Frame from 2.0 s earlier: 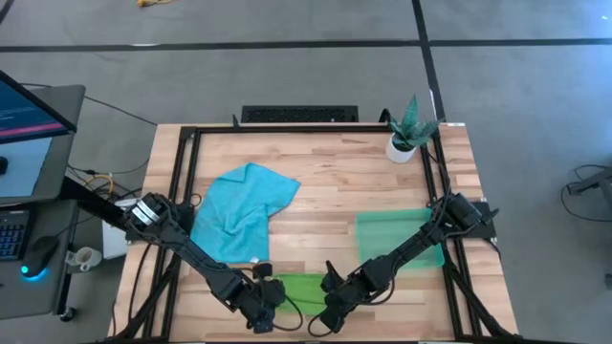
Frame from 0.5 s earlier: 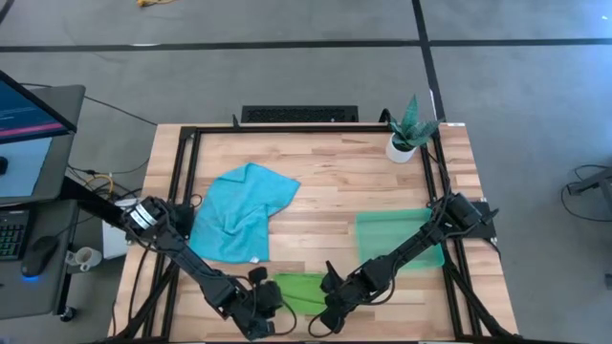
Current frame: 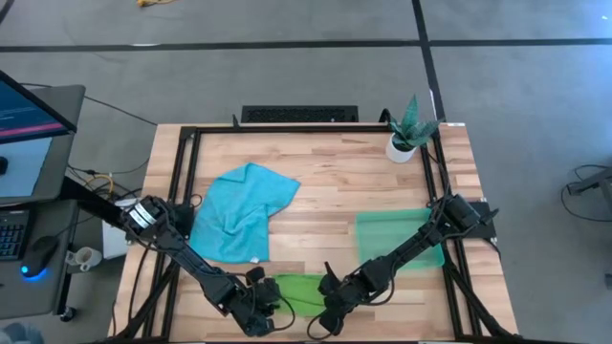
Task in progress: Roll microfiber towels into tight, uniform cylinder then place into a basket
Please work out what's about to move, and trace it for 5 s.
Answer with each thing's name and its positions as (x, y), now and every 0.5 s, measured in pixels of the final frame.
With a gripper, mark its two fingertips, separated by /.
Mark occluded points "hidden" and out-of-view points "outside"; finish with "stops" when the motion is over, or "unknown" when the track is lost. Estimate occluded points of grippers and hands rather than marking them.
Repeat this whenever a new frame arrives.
robot's right gripper: (328, 316)/(330, 313) (326, 319)/(330, 311) (330, 317)/(335, 306) (321, 331)/(322, 319) (317, 325)/(319, 313) (318, 318)/(321, 307) (317, 317)/(319, 305) (318, 326)/(320, 314) (320, 320)/(323, 309) (318, 317)/(321, 306) (320, 310)/(323, 299)

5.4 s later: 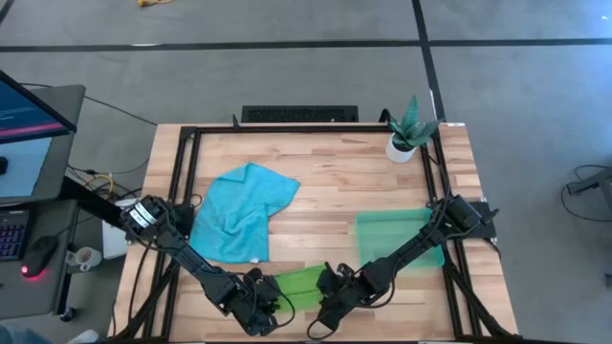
robot's left gripper: (274, 300)/(276, 307) (274, 300)/(276, 310) (278, 304)/(279, 317) (292, 311)/(292, 322) (291, 301)/(291, 310) (283, 295)/(284, 302) (290, 309)/(290, 318) (289, 308)/(288, 317) (287, 299)/(286, 307) (282, 300)/(281, 308) (281, 299)/(280, 307)

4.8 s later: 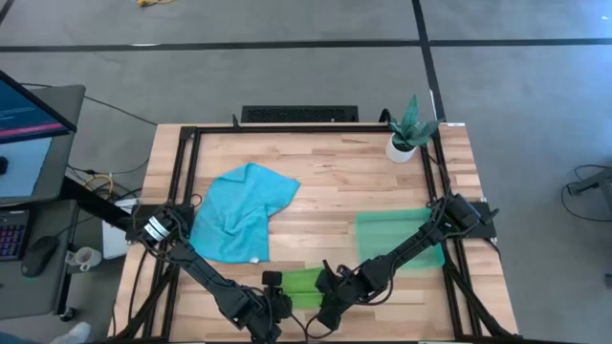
robot's right gripper: (322, 309)/(326, 298) (331, 307)/(334, 296) (337, 316)/(336, 305) (331, 318)/(325, 303) (327, 310)/(322, 295) (325, 303)/(324, 289) (324, 300)/(323, 290) (324, 301)/(323, 291) (324, 301)/(323, 291) (326, 307)/(325, 298) (328, 316)/(327, 315)

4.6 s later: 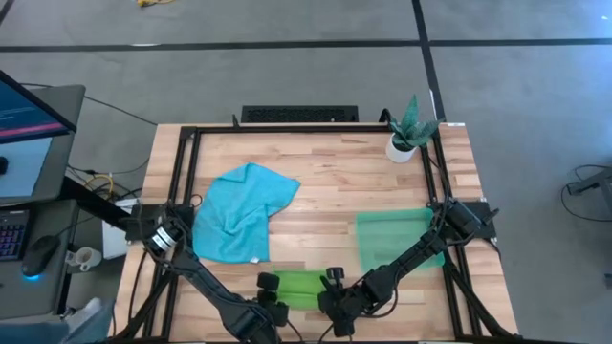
green microfiber towel: (301, 290) (301, 302) (302, 305) (304, 313) (306, 317) (306, 313) (307, 310) (307, 308) stops
robot's left gripper: (272, 297)/(271, 301) (271, 311)/(271, 312) (262, 307)/(262, 309) (270, 326)/(270, 327) (277, 333)/(277, 335) (282, 332)/(282, 333) (280, 321)/(280, 322) (280, 319)/(280, 321) (280, 317)/(280, 319) (279, 312)/(278, 322) (281, 319)/(279, 329)
robot's right gripper: (326, 308)/(325, 301) (326, 322)/(326, 320) (324, 326)/(324, 324) (336, 339)/(336, 337) outside outside (340, 332)/(340, 331) (339, 321)/(339, 320) stops

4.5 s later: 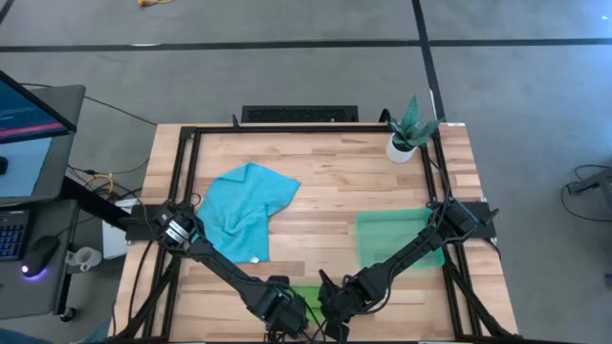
robot's left gripper: (279, 312)/(278, 322) (281, 319)/(279, 329) (288, 326)/(284, 337) (289, 318)/(287, 328) (292, 304)/(290, 313) (288, 297)/(287, 307) (293, 305)/(291, 315) (292, 294)/(291, 303) (286, 296)/(286, 306) stops
robot's right gripper: (337, 318)/(338, 317) (337, 317)/(337, 316) (337, 318)/(337, 317) (337, 318)/(337, 316) (337, 318)/(338, 317) (338, 319)/(338, 318) (338, 319)/(338, 318) (338, 319)/(338, 318) (336, 319)/(337, 315) (336, 323)/(339, 312) (348, 310)/(349, 299)

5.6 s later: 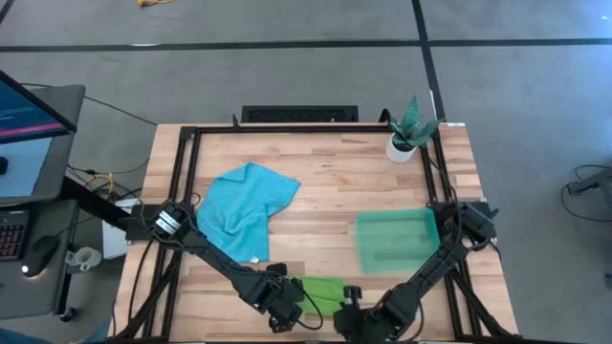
robot's left gripper: (287, 296)/(288, 305) (287, 296)/(288, 305) (287, 296)/(288, 305) (288, 294)/(290, 303) (287, 294)/(291, 306) (299, 303)/(301, 317) (305, 303)/(306, 316) (299, 290)/(302, 302) (299, 292)/(301, 305) (298, 297)/(300, 309) (299, 300)/(299, 312)
robot's right gripper: (335, 328)/(335, 319) (335, 315)/(336, 308) (334, 308)/(336, 303) (334, 304)/(336, 300) (334, 304)/(336, 300) (334, 304)/(336, 300) (334, 303)/(335, 299) (335, 305)/(337, 301) (337, 310)/(340, 302) (346, 309)/(346, 299) (346, 317)/(344, 304)

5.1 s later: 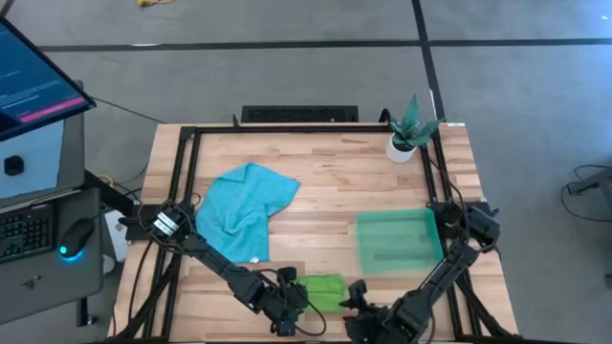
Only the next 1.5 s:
robot's left gripper: (299, 299)/(299, 312) (299, 299)/(299, 311) (300, 300)/(299, 313) (288, 300)/(287, 313)
robot's right gripper: (343, 318)/(339, 303) (339, 311)/(335, 295) (339, 307)/(338, 298) (338, 304)/(338, 300)

